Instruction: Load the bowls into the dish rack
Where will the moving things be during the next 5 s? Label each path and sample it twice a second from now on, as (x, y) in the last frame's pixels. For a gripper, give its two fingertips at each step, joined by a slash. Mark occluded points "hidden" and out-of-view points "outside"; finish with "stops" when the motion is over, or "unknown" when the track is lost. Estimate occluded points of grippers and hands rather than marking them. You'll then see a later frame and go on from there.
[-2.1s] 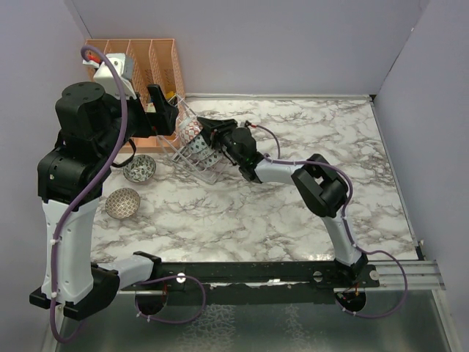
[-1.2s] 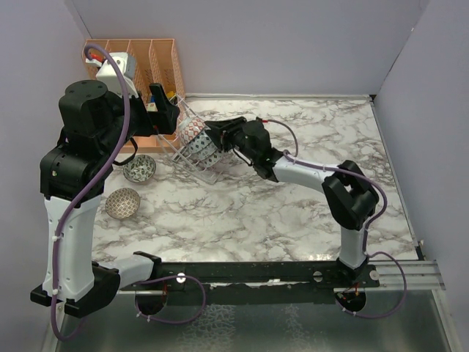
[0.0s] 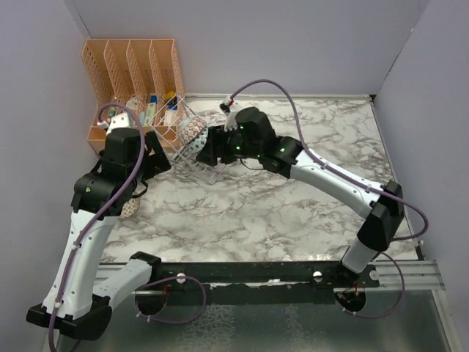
pink bowl with black leaf-patterned interior: hidden hidden (139, 169) (139, 169) (140, 168) (145, 166) (141, 155) (156, 161) (173, 167) hidden hidden
robot's left gripper: (137, 168)/(165, 158) (128, 182)/(146, 166) (112, 171)/(131, 157) (121, 169)/(136, 161) (127, 175)/(136, 170) (133, 172)/(133, 172) (128, 161)/(129, 160) (144, 166)/(144, 166) (172, 176)/(173, 175) (175, 170)/(176, 169) (179, 170)/(179, 170)
robot's right gripper: (198, 157)/(212, 153) (240, 140)/(254, 137) (245, 145)/(257, 141) (250, 147)/(263, 145) (254, 144)/(266, 143) (254, 145)/(266, 143) (249, 144)/(258, 139) (219, 158)/(225, 146) (184, 196)/(186, 178) (187, 200)/(188, 181) (187, 192)/(187, 178)

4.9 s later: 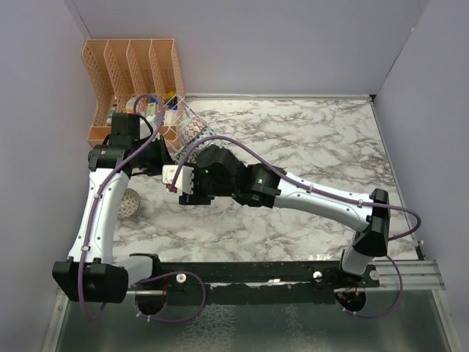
pink bowl with black leaf-patterned interior: hidden (192, 164) (199, 162) (205, 163) (210, 164) (212, 159) (210, 149) (208, 130) (198, 108) (185, 107) (170, 116)
robot's left gripper: (178, 170)/(179, 170) (180, 168)/(180, 168) (184, 164)/(184, 164) (191, 171)/(194, 171) (192, 175)/(200, 173) (188, 172)/(204, 167) (181, 154)/(202, 147) (133, 136)/(161, 123) (122, 144)/(152, 129) (124, 151)/(154, 138) (121, 160)/(152, 148)
robot's right gripper: (187, 194)/(188, 177) (185, 187)/(185, 184) (188, 184)/(188, 181) (194, 190)/(195, 188) (199, 188)/(200, 185) (201, 182)/(202, 179) (204, 175)/(205, 172) (202, 143)/(204, 141) (191, 98)/(192, 98) (183, 85)/(184, 86) (172, 98)/(172, 100)

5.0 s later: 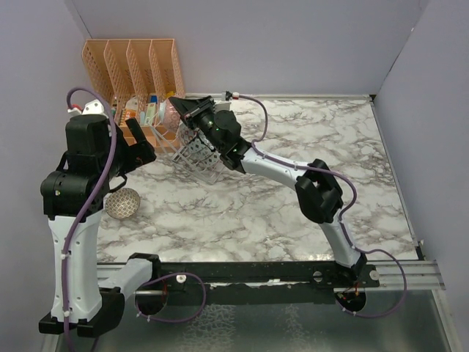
pink bowl with black leaf-patterned interior: (170, 116) (171, 117) (172, 117) (175, 120) (179, 123) (181, 123) stops
robot's left gripper: (121, 160)/(152, 148) (131, 160)/(162, 150) (133, 158)/(165, 150) (134, 158)/(166, 150) (134, 158)/(166, 150) (135, 157)/(166, 150) (135, 157)/(166, 150) (136, 172)/(167, 164) (131, 193)/(154, 180) (140, 206)/(157, 195) (136, 194)/(149, 188)
robot's right gripper: (172, 98)/(172, 100) (174, 102)/(174, 104) (176, 102)/(176, 103) (178, 104)/(178, 107) (181, 110)/(182, 114) (185, 109)/(187, 119) (191, 114)/(193, 126) (197, 120)/(201, 131) (228, 126)/(237, 130) (249, 137)/(258, 137) (251, 141)/(260, 140)

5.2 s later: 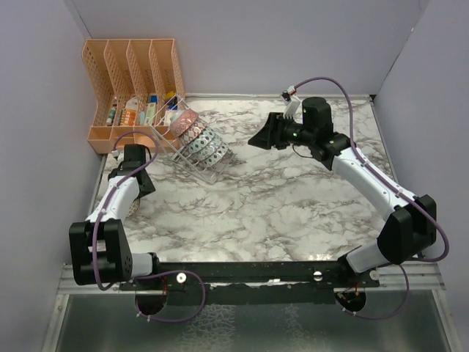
brown and white lattice-patterned bowl: (122, 203) (122, 203) (136, 191) (166, 163) (207, 161) (244, 181) (254, 188) (265, 190) (264, 188) hidden hidden
robot's left gripper: (135, 198)/(145, 193) (138, 198)/(139, 198) (152, 189)/(153, 189) (169, 142)/(170, 142) (226, 145)/(226, 145) (256, 176)/(256, 176) (266, 185)/(268, 186) (266, 183)/(279, 186) (235, 161)/(254, 162) (183, 147)/(204, 142) (167, 155)/(185, 149)
robot's right gripper: (250, 141)/(259, 141) (250, 142)/(258, 141) (251, 144)/(260, 143) (251, 144)/(258, 143) (265, 142)/(276, 141) (302, 140)/(318, 146) (302, 143)/(319, 149) (302, 143)/(319, 149) (296, 146)/(314, 149) (255, 189)/(271, 182) (252, 206)/(265, 196)

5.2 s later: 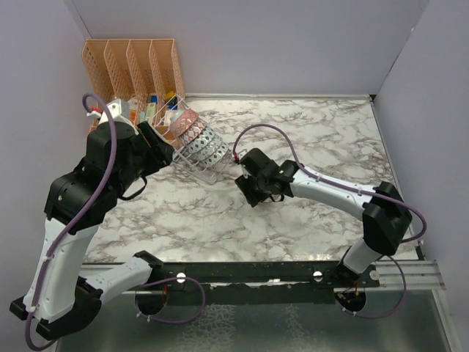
brown and white lattice-patterned bowl: hidden hidden (230, 155) (198, 127) (169, 101) (164, 101) (165, 107) (167, 110) (169, 113) stops
robot's left gripper: (158, 154)/(172, 148) (148, 161)/(162, 154) (142, 149)/(157, 143) (136, 152)/(154, 146) (129, 154)/(148, 147) (133, 155)/(153, 150) (133, 157)/(154, 151) stops
robot's right gripper: (249, 201)/(260, 192) (250, 196)/(252, 194) (232, 173)/(234, 172) (183, 102)/(184, 103) (164, 90)/(165, 91) (169, 96)/(169, 97) (170, 99)/(170, 100) (174, 105)/(174, 106) (177, 107)/(177, 111) (178, 108)/(179, 113) (179, 110)/(180, 116)

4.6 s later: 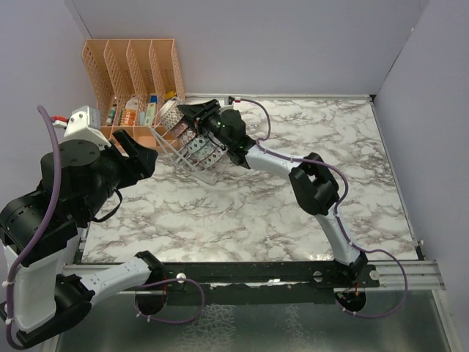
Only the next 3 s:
robot's left gripper: (136, 158)/(157, 151) (136, 158)/(157, 152) (135, 158)/(155, 152) (134, 158)/(155, 152) (134, 158)/(157, 151) (137, 151)/(171, 143) (141, 145)/(176, 134)
robot's right gripper: (178, 107)/(179, 113) (179, 110)/(180, 117) (177, 109)/(179, 117) (178, 113)/(181, 122) (183, 119)/(187, 128) (187, 115)/(190, 124) (218, 114)/(225, 121)

